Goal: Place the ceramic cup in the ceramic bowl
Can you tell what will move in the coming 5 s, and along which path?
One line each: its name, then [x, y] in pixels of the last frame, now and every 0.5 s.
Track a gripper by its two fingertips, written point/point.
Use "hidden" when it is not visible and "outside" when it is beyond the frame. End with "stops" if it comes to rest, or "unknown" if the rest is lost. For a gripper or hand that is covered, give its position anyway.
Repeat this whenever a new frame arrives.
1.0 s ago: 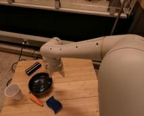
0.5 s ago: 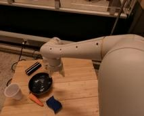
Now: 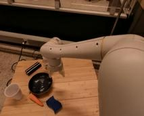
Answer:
translucent white cup: [14, 92] [14, 92] [14, 92] [14, 92] [14, 92] [14, 92] [14, 92] [14, 90] [16, 83] [30, 72] [40, 72]
robot's right gripper: [50, 77]/[64, 75] [50, 77]/[64, 75] [50, 77]/[64, 75] [36, 78]/[51, 73] [22, 82]/[37, 74] [15, 85]/[29, 75] [14, 90]/[27, 80] [20, 88]/[26, 84] [22, 80]/[23, 79] [37, 71]/[38, 70] [46, 71]/[47, 71]

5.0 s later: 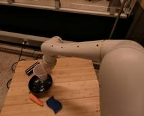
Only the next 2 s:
translucent white cup: [40, 72] [38, 80] [39, 80] stops
robot's right gripper: [46, 71]/[47, 71] [43, 78]/[45, 77] [39, 79]/[49, 76] [36, 79]/[51, 75] [39, 76]/[54, 72]

